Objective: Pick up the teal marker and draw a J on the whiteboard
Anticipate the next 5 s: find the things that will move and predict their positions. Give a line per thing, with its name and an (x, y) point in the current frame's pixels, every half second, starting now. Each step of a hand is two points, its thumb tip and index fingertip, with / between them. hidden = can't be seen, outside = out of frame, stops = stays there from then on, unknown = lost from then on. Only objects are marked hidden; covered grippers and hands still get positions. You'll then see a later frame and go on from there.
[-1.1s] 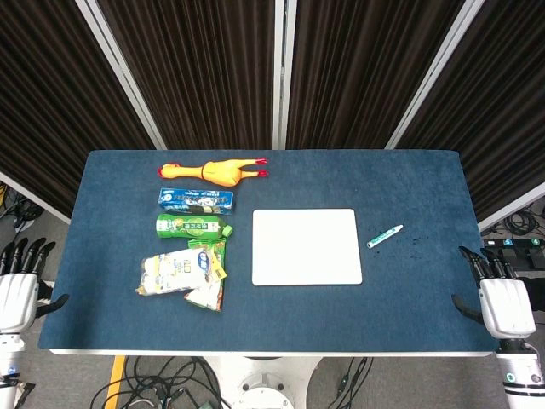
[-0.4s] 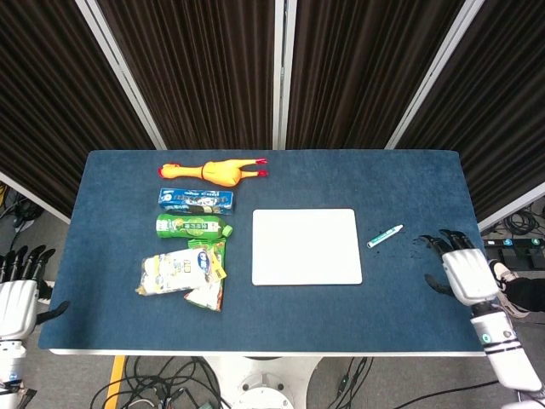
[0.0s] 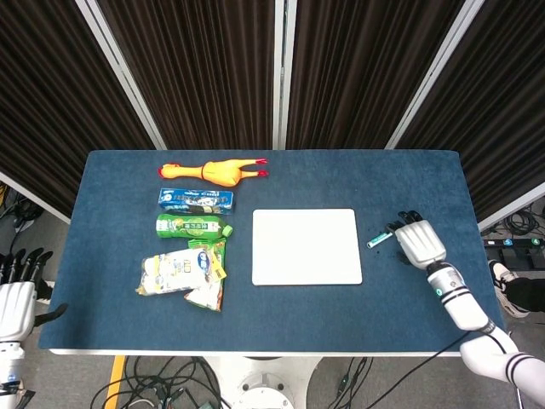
teal marker: (385, 236) (385, 236) (385, 236) (377, 233) (330, 222) (306, 226) (302, 228) (307, 230) (311, 231) (305, 232) (300, 241)
right robot hand: (398, 253)/(387, 227) (377, 247)/(368, 225) (376, 245)/(369, 225) (371, 240)/(362, 223) (329, 222)/(329, 212) (305, 227)/(306, 217) (302, 229)/(304, 219) (308, 231)/(311, 220) (312, 232)/(315, 221) (306, 232)/(307, 223) (300, 242)/(301, 232)

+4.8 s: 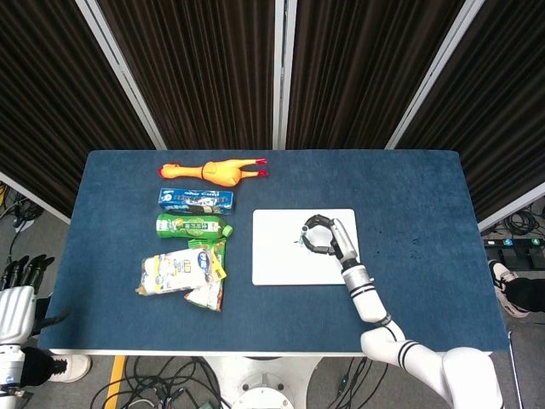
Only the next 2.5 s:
teal marker: (302, 236) (297, 250) (319, 228) (374, 226) (391, 233) (390, 238)
right robot hand: (303, 237)/(304, 227) (296, 251)/(296, 241) (318, 232)/(318, 222) (362, 236)/(358, 222) (379, 244)/(372, 230) (396, 253)/(385, 228)

